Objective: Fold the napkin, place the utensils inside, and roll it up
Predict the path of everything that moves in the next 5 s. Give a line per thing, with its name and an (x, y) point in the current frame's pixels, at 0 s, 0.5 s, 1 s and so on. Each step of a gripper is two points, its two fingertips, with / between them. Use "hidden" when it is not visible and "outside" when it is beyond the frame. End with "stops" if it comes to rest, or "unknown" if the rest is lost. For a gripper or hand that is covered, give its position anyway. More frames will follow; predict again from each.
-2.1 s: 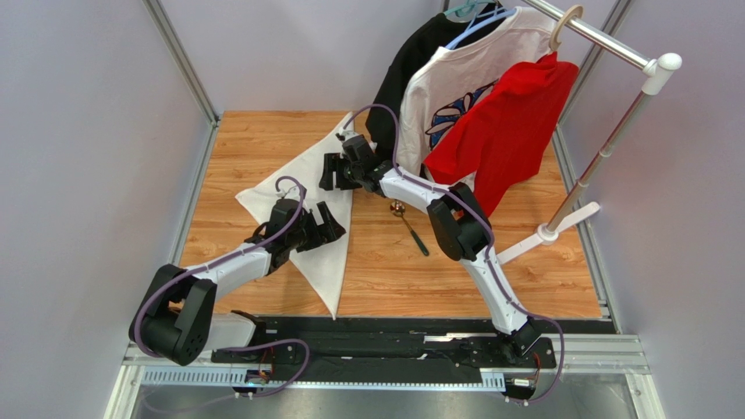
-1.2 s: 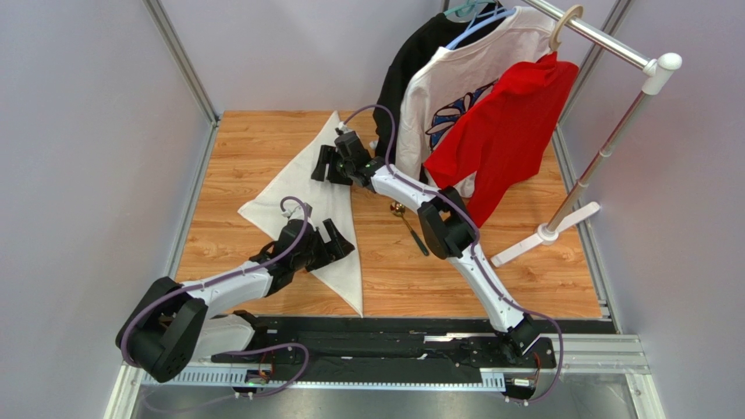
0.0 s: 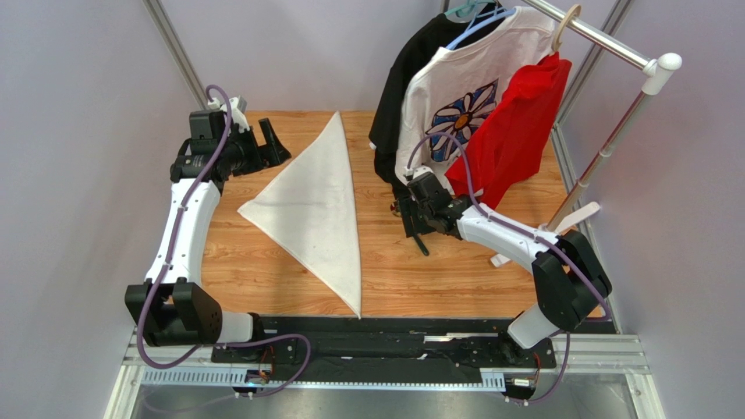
gold spoon with dark handle: (409, 227) (409, 227) (409, 227) (408, 229) (396, 233) (369, 218) (354, 214) (346, 210) (347, 204) stops
robot's left gripper: (260, 162)/(288, 154) (256, 169)/(285, 162) (253, 169)/(282, 162) (251, 171)/(279, 162) (249, 169)/(277, 160) (247, 170)/(274, 161) (243, 170)/(269, 159) stops
robot's right gripper: (408, 228)/(429, 222) (418, 236)/(433, 229) (414, 242)/(428, 237) (415, 242)/(418, 240) (403, 257)/(404, 257) (372, 229)/(373, 229) (345, 221)/(346, 221) (350, 222)/(350, 222) (351, 216)/(352, 216) (351, 215)/(351, 215) (340, 217)/(357, 215)

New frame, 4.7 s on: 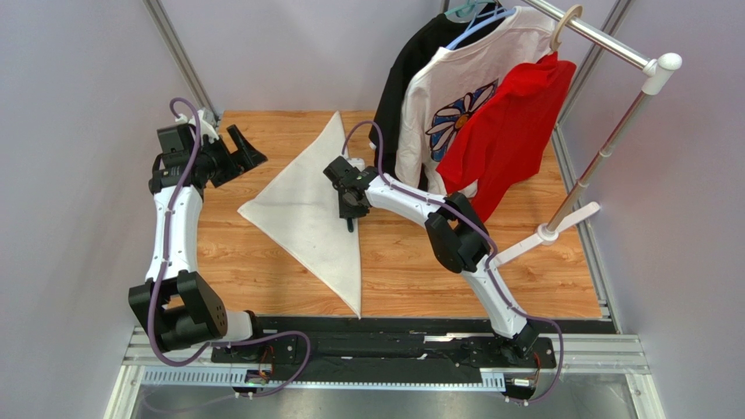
robot's left gripper: (241, 171)/(265, 158) (244, 185)/(267, 170) (267, 195)/(289, 183) (270, 195)/(290, 182) (268, 196)/(289, 185) (264, 191)/(286, 181) (267, 182)/(291, 173) (268, 199)/(292, 188) (268, 193)/(291, 180) (271, 187)/(295, 176) (256, 162)/(285, 151)
robot's right gripper: (348, 216)/(354, 215) (335, 226)/(354, 221) (357, 294)/(372, 288) (352, 299)/(365, 294) (355, 303)/(366, 299) (355, 303)/(365, 300) (355, 303)/(365, 300) (354, 303)/(364, 300) (353, 304)/(363, 300) (352, 308)/(364, 303) (348, 325)/(358, 310)

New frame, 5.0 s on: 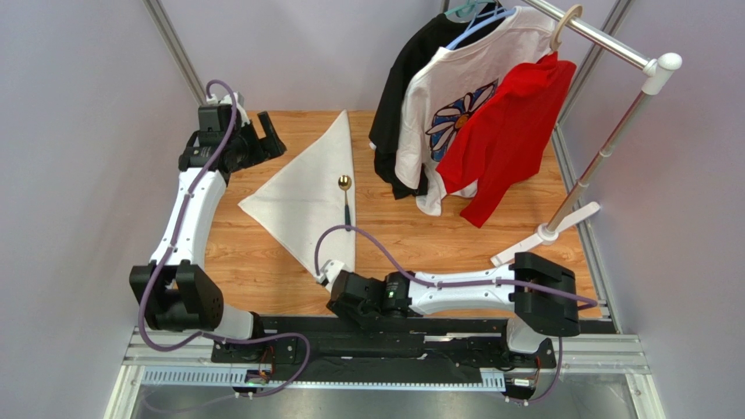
robot's right gripper: (349, 322)/(360, 306) (343, 320)/(351, 304) (342, 320)/(349, 304) (345, 324)/(351, 309) (344, 314)/(348, 307) (345, 315)/(348, 310) (353, 319)/(354, 317) (356, 320)/(356, 320) (358, 285)/(358, 285) (352, 234)/(352, 234) (351, 207)/(351, 207)

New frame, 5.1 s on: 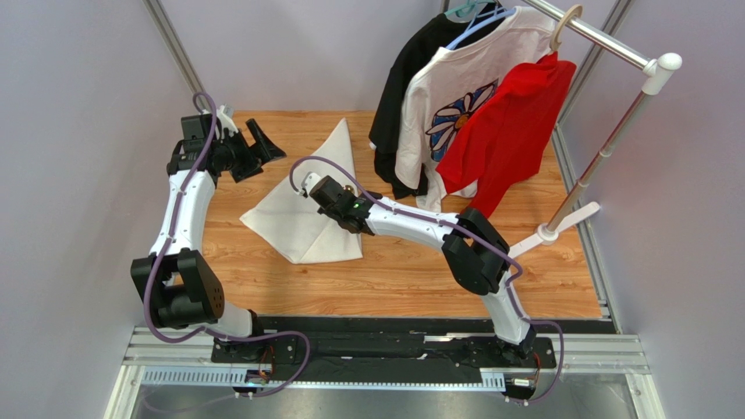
robot's left gripper: (262, 169)/(284, 154) (262, 169)/(283, 154) (262, 168)/(283, 153) (261, 168)/(282, 153) (261, 168)/(281, 152) (257, 169)/(277, 153) (252, 175)/(273, 158) (226, 214)/(243, 197) (235, 229)/(247, 216) (242, 224)/(249, 217) (248, 214)/(248, 214)
robot's right gripper: (351, 206)/(351, 206) (350, 193)/(350, 193) (354, 187)/(354, 187) (354, 184)/(354, 184) (354, 181)/(355, 180) (348, 180)/(360, 164) (361, 224)/(375, 216) (360, 252)/(375, 247) stops

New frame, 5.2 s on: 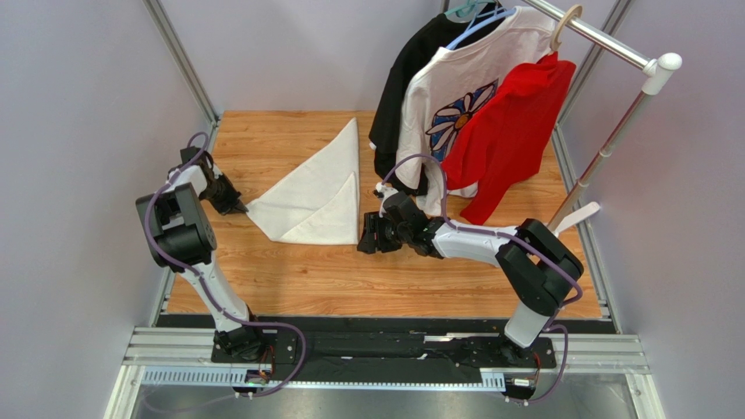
white cloth napkin: (315, 198) (310, 192) (307, 191) (307, 191) (307, 191) (306, 191) (299, 208) (291, 230) (286, 243) stops
robot's left gripper: (247, 210)/(247, 210) (238, 184)/(238, 184) (219, 190)/(244, 178) (225, 177)/(253, 164) (229, 183)/(257, 170) (231, 181)/(259, 168) (233, 178)/(261, 165) (234, 177)/(261, 163) (235, 177)/(263, 164) (241, 174)/(267, 161) (245, 172)/(271, 159)
robot's right gripper: (358, 247)/(372, 245) (357, 235)/(370, 236) (344, 222)/(356, 227) (335, 209)/(344, 214) (337, 209)/(340, 211) (334, 211)/(334, 211) (328, 232)/(328, 232) (308, 276)/(308, 276) (310, 270)/(326, 276) (385, 200)/(402, 202) (378, 198)/(394, 200)

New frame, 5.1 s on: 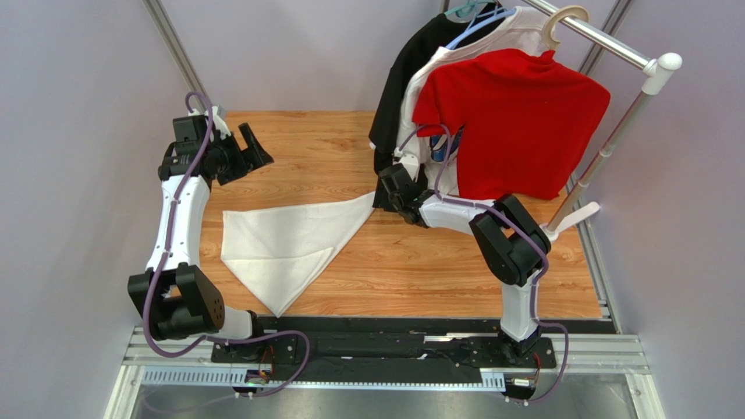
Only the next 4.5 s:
robot's right gripper: (378, 197)/(394, 200) (378, 190)/(391, 195) (380, 193)/(388, 196) (384, 194)/(385, 195) (389, 196)/(389, 196) (387, 181)/(387, 181) (331, 214)/(331, 214) (295, 245)/(295, 245) (291, 242)/(291, 242) (301, 222)/(301, 222)

